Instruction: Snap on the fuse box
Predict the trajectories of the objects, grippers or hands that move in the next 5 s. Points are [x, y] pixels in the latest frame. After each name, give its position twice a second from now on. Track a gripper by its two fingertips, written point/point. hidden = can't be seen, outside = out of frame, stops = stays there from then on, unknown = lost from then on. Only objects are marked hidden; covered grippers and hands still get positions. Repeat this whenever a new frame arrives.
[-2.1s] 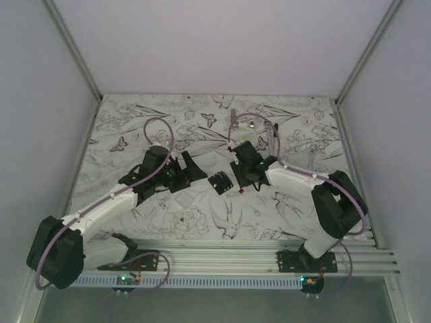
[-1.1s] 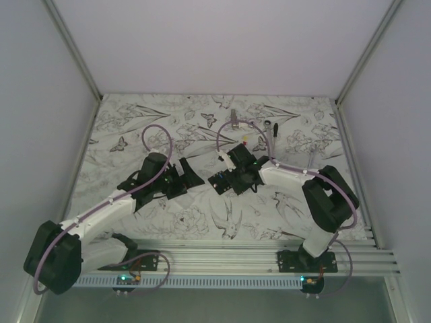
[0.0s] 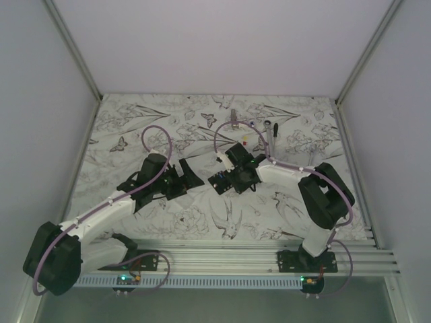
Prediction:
left gripper: [187, 193]/[204, 184] [191, 193]/[207, 184] [195, 192]/[211, 185] [195, 192]/[210, 186] [191, 193]/[207, 186] [191, 193]/[206, 186] [193, 192]/[209, 186] [204, 180]/[219, 173] [212, 176]/[221, 170] [215, 174]/[219, 170] [214, 174]/[216, 172]
right gripper: [239, 194]/[246, 190] [239, 191]/[247, 188] [240, 189]/[249, 186] [240, 195]/[249, 192] [239, 197]/[249, 194] [239, 196]/[247, 193] [241, 194]/[245, 193] [236, 187]/[238, 187] [227, 183]/[230, 184] [221, 178]/[223, 181] [216, 175]/[217, 178]

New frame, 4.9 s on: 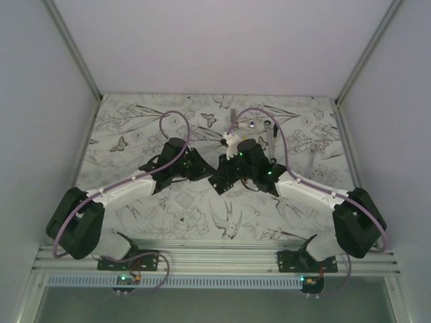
red blade fuse: hidden hidden [205, 174] [201, 171] [197, 169] [196, 167] [196, 166] [200, 167] [210, 170] hidden hidden
left gripper: [214, 174]/[216, 172] [211, 174]/[213, 172] [204, 174]/[206, 171] [199, 171]/[200, 168] [195, 168]/[196, 165] [194, 166]/[195, 164] [194, 166]/[195, 163] [191, 171]/[193, 167] [183, 186]/[190, 181] [178, 200]/[187, 192] [169, 200]/[182, 191]
right gripper: [216, 176]/[218, 178] [213, 174]/[215, 178] [211, 174]/[213, 177] [202, 171]/[203, 173] [198, 170]/[199, 173] [196, 169]/[197, 172] [195, 167]/[196, 170] [199, 168]/[200, 170] [210, 170]/[211, 172] [219, 179]/[221, 179] [219, 182]/[222, 180]

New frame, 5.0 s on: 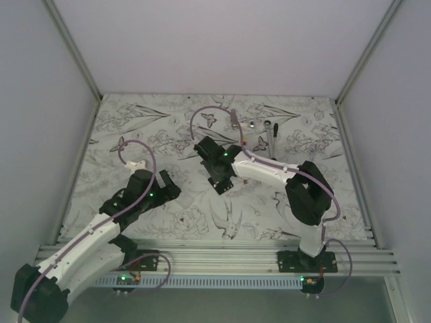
black fuse box: [221, 182] [221, 182] [220, 182] [220, 182] [224, 186] [227, 188] stops

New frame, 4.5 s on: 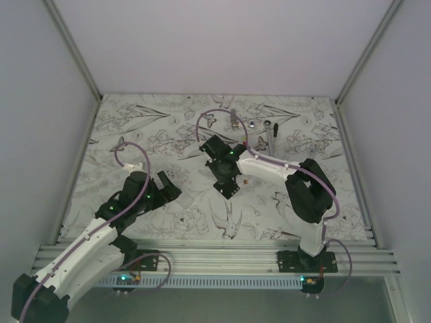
right gripper: [224, 184]/[226, 183] [224, 184]/[226, 183] [224, 184]/[226, 183] [223, 183]/[226, 182] [222, 182]/[226, 181] [222, 183]/[226, 182] [224, 180]/[232, 178] [232, 180]/[238, 177] [230, 178]/[237, 175] stops

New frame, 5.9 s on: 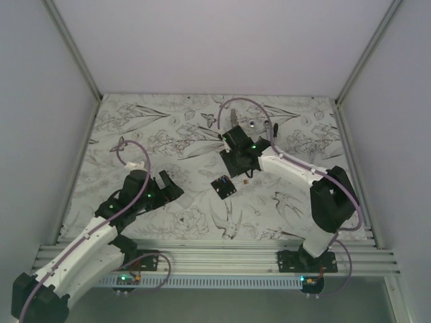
left gripper: [170, 201]/[184, 192] [170, 202]/[185, 193] [170, 203]/[185, 194] [170, 203]/[185, 194] [170, 203]/[185, 194] [171, 202]/[185, 194] [171, 202]/[186, 193] [177, 202]/[193, 194] [184, 200]/[199, 192] [183, 199]/[198, 192] [178, 199]/[193, 191]
right gripper: [232, 178]/[241, 174] [235, 180]/[245, 176] [239, 182]/[250, 179] [242, 187]/[252, 182] [242, 185]/[251, 180] [242, 185]/[249, 180] [243, 184]/[249, 180] [242, 182]/[249, 180] [242, 183]/[249, 181] [243, 188]/[250, 184] [242, 190]/[248, 185]

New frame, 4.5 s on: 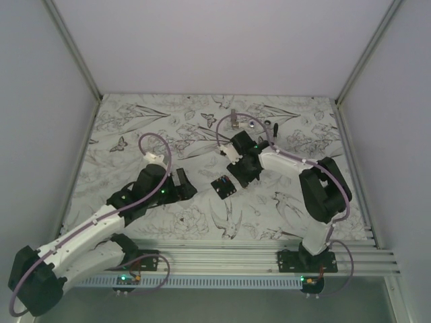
left gripper: [182, 199]/[197, 192] [178, 199]/[193, 191] [176, 199]/[191, 191] [176, 199]/[191, 191] [182, 198]/[197, 191] [191, 196]/[206, 189] [190, 197]/[205, 189] [188, 197]/[203, 189] [188, 197]/[203, 190] [188, 195]/[203, 188] [189, 193]/[203, 186]

